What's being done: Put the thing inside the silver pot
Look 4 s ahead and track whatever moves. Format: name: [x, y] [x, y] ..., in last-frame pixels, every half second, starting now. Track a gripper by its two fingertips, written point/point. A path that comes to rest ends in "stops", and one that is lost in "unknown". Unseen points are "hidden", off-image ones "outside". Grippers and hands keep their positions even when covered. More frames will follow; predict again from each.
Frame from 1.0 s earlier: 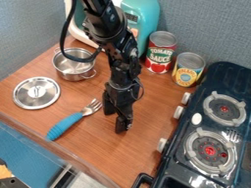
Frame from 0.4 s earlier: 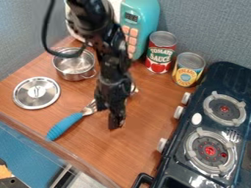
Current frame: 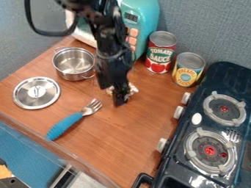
spotted plush toy animal: [122, 89] [122, 89] [122, 89] [121, 88] [96, 55] [72, 36] [79, 55] [79, 63] [79, 64]
black robot gripper: [104, 88]/[118, 105] [110, 79]/[125, 95] [107, 86]/[121, 103] [105, 92]/[115, 101] [82, 61]/[91, 67] [58, 45]/[67, 51] [67, 63]/[76, 68] [64, 66]/[80, 71] [60, 53]/[81, 62]

